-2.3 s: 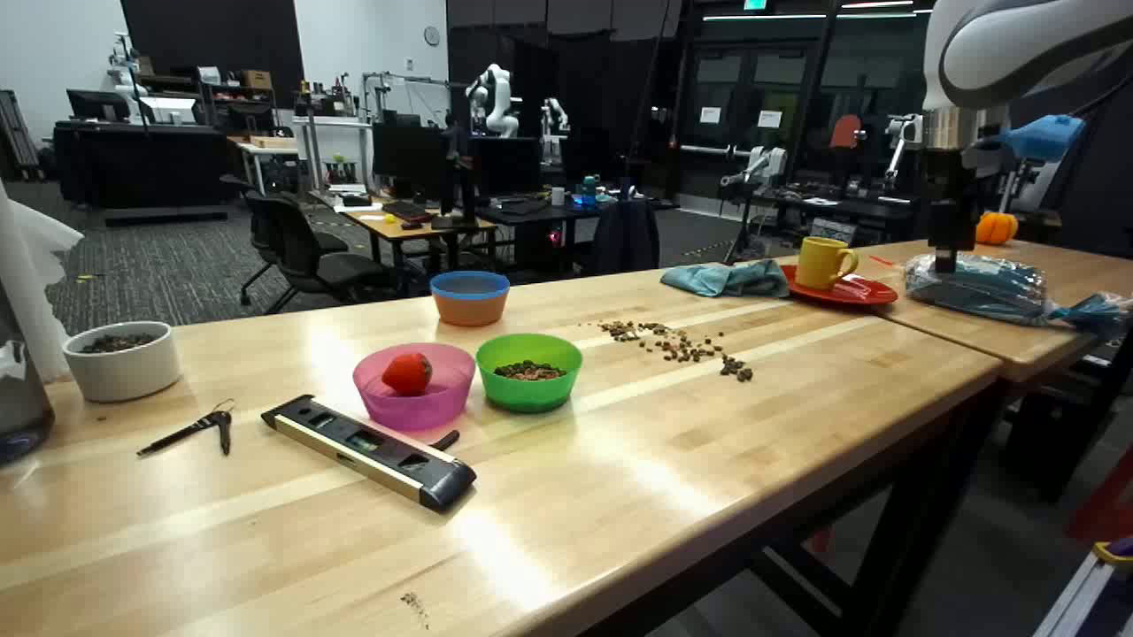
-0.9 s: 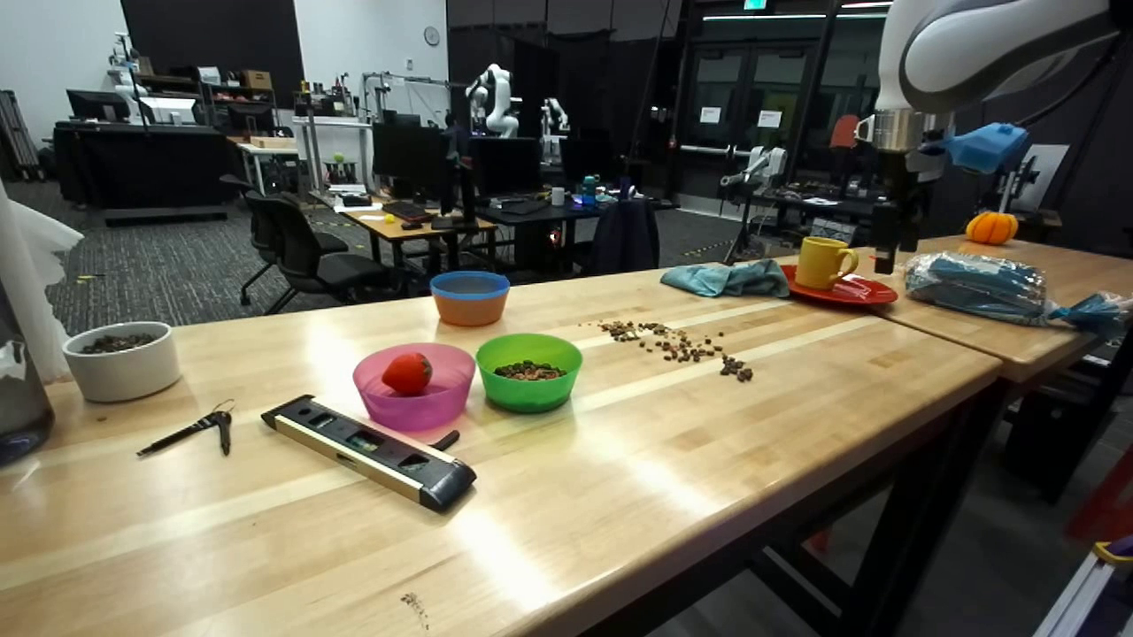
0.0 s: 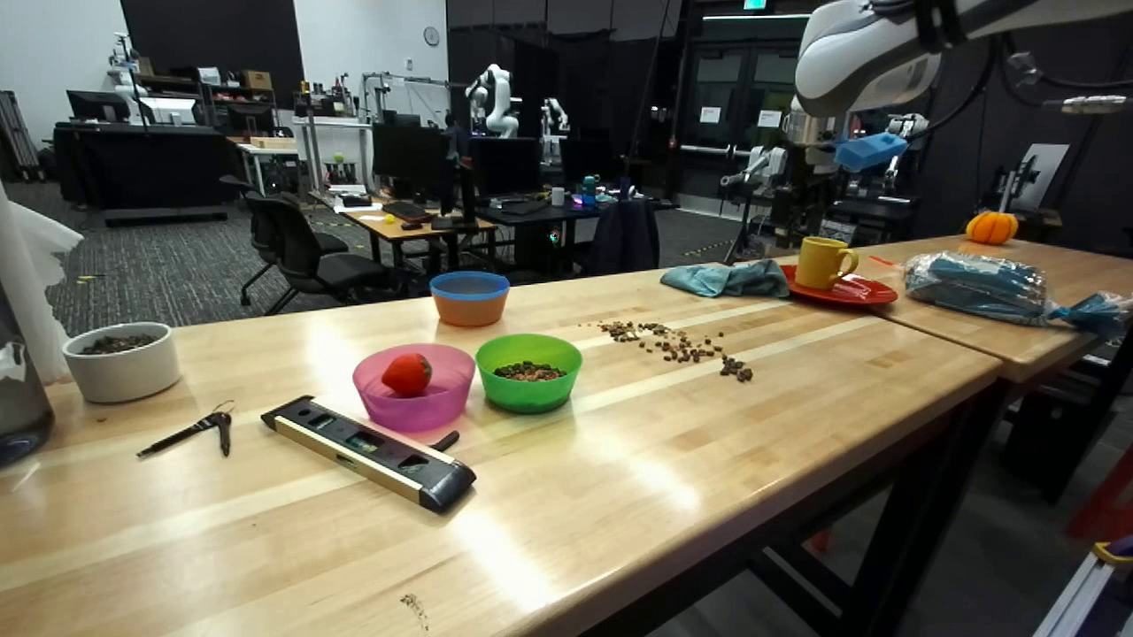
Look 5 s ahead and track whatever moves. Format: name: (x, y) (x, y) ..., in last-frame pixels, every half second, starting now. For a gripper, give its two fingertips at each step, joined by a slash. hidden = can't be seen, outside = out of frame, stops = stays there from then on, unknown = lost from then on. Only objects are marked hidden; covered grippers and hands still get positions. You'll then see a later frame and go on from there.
teal cloth: (728, 280) (728, 280) (728, 280) (728, 280) (728, 280) (730, 280) (731, 280) (705, 283) (683, 287) (679, 288) (666, 291)
gripper: (810, 237)/(783, 250) (782, 244)/(754, 256) (769, 254)/(740, 266) (759, 263)/(731, 276) (753, 263)/(725, 275) (748, 274)/(733, 281) (738, 281)/(735, 282) (711, 288)/(709, 289) (687, 293)/(684, 294) (689, 297)/(686, 298) (677, 300)/(675, 301)

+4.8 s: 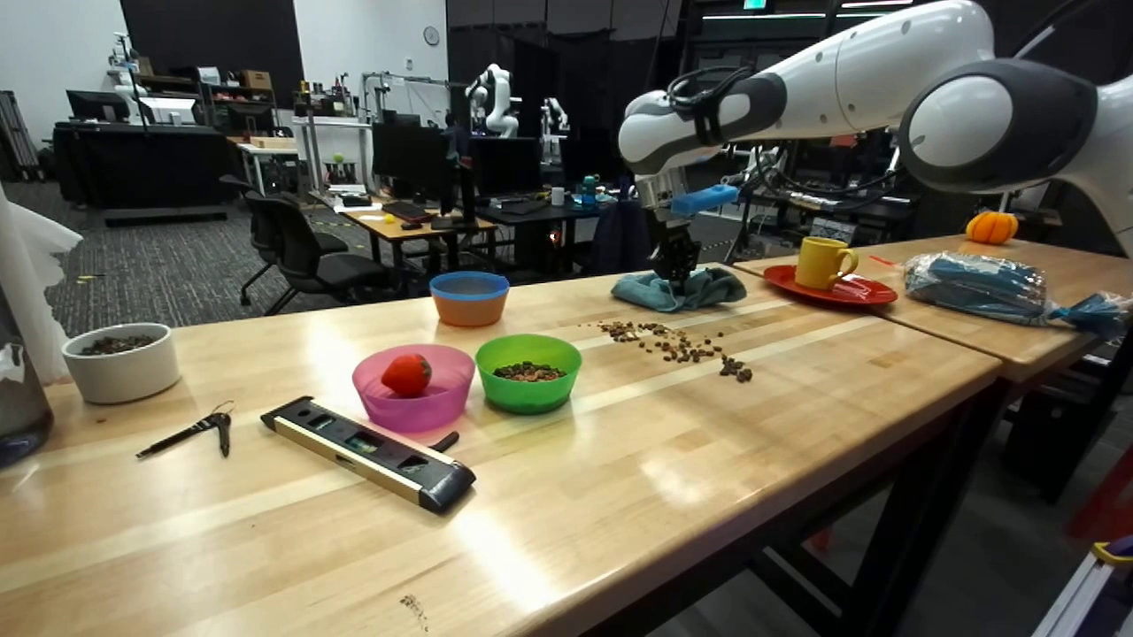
teal cloth: (678, 288) (648, 295) (612, 296) (594, 297) (594, 298) (595, 299) (610, 304) (636, 310) (657, 316) (676, 324) (683, 327)
loose coffee beans: (678, 347) (678, 347) (678, 347) (678, 347) (679, 347) (680, 347) (684, 349) (693, 351) (703, 355) (713, 360) (718, 362)
gripper: (686, 299)/(683, 300) (655, 302)/(653, 303) (622, 303)/(620, 305) (607, 304)/(606, 306) (606, 304)/(606, 307) (610, 306)/(611, 308) (631, 310)/(632, 312) (660, 316)/(661, 318) (681, 324)/(683, 326) (698, 330)/(700, 333) (705, 332)/(707, 335)

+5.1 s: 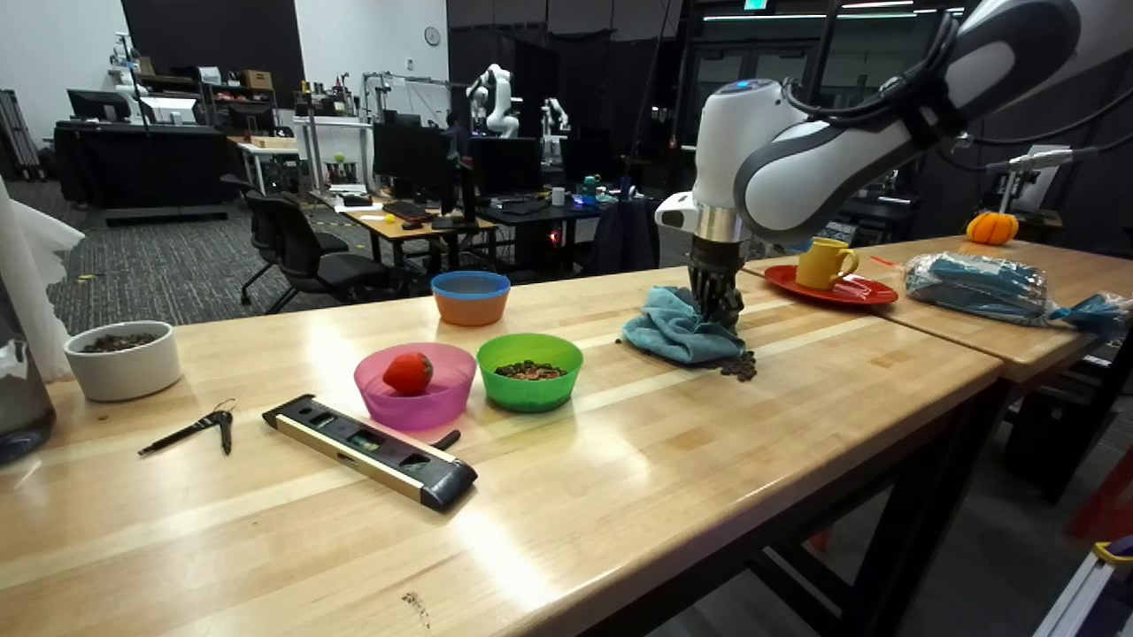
teal cloth: (683, 327) (687, 329) (694, 333) (693, 331) (692, 306) (692, 269) (683, 247) (667, 235) (641, 252) (616, 270) (610, 289)
gripper: (705, 332)/(707, 335) (710, 333)/(712, 336) (716, 334)/(719, 337) (715, 320)/(717, 322) (717, 286)/(719, 288) (714, 239)/(716, 241) (706, 208)/(708, 211) (685, 200)/(686, 203) (656, 217)/(657, 220) (626, 236)/(626, 239) (615, 272)/(616, 274)

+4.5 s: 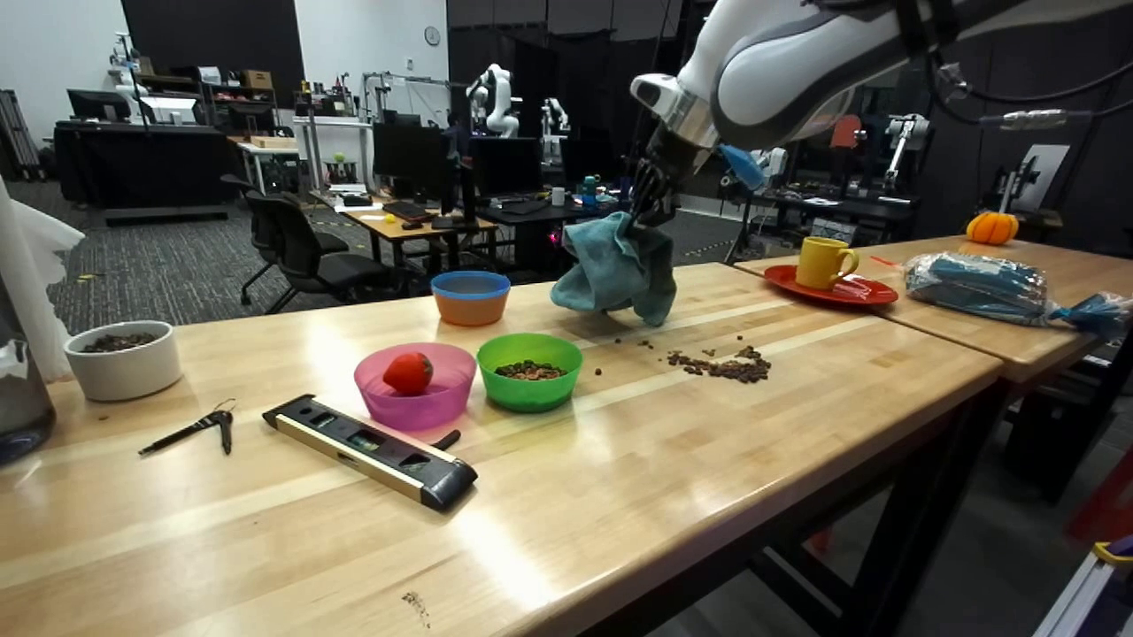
teal cloth: (616, 269) (610, 288) (604, 307) (610, 318) (636, 325) (664, 331) (676, 326) (682, 297) (691, 250) (722, 221) (742, 240)
gripper: (627, 234)/(628, 237) (615, 268)/(616, 271) (624, 311)/(625, 314) (634, 325)/(635, 328) (663, 332)/(664, 335) (693, 340)/(695, 342) (701, 327)/(702, 329) (691, 266)/(692, 269) (700, 211)/(701, 214) (731, 176)/(731, 178) (771, 205)/(770, 208)

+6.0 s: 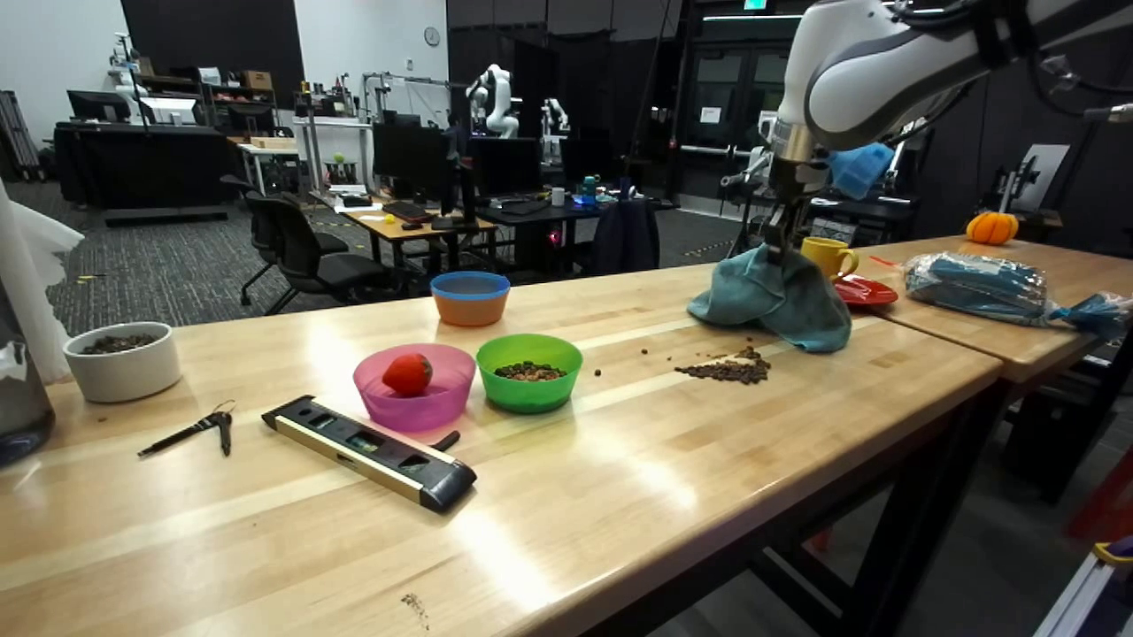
teal cloth: (774, 299) (771, 309) (769, 319) (766, 324) (761, 328) (750, 337) (738, 348) (722, 362) (702, 377) stops
loose coffee beans: (729, 368) (729, 368) (729, 368) (729, 368) (728, 370) (723, 373) (717, 377) (699, 389) (669, 405) (655, 411) (653, 412)
gripper: (776, 262)/(774, 264) (775, 294)/(773, 296) (773, 316)/(770, 317) (771, 327)/(768, 328) (759, 334)/(756, 335) (740, 342)/(736, 343) (727, 352)/(723, 352) (706, 365)/(701, 366) (683, 379)/(677, 379) (663, 388)/(657, 388) (666, 384)/(661, 384)

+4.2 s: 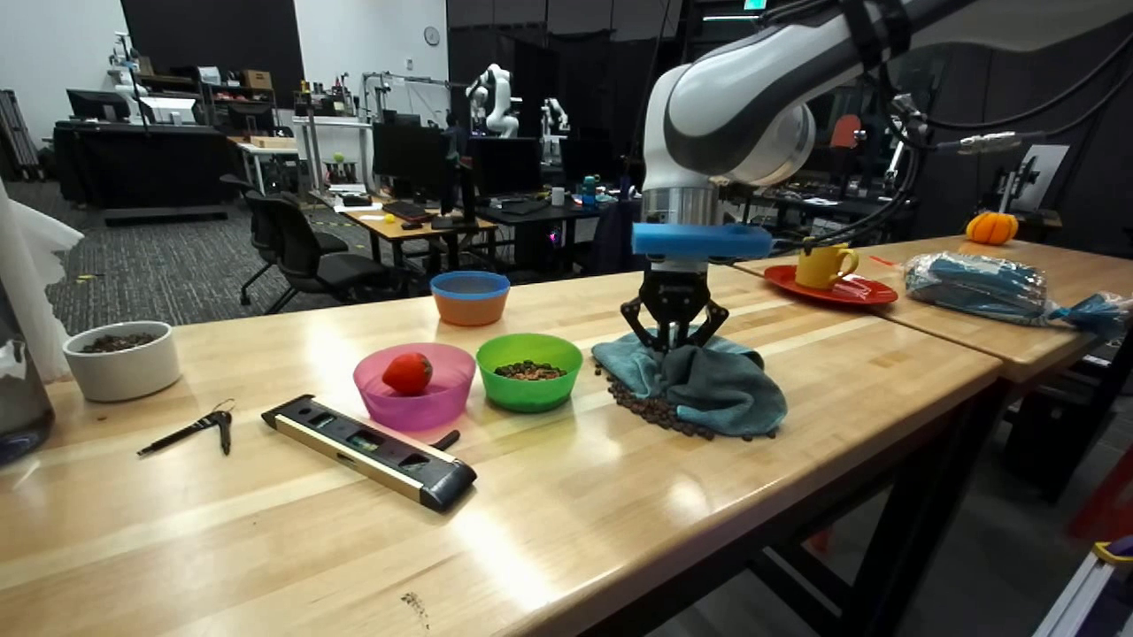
teal cloth: (694, 382) (697, 376) (700, 369) (704, 363) (715, 358) (726, 343) (745, 318) (771, 321) (788, 348) (803, 374) (795, 387)
gripper: (673, 385)/(667, 384) (662, 388)/(656, 388) (672, 378)/(666, 379) (689, 363)/(684, 363) (701, 345)/(696, 345) (723, 306)/(719, 307) (741, 264)/(737, 264) (773, 272)/(769, 273) (801, 320)/(796, 321) (803, 358)/(798, 359) (794, 380)/(788, 380)

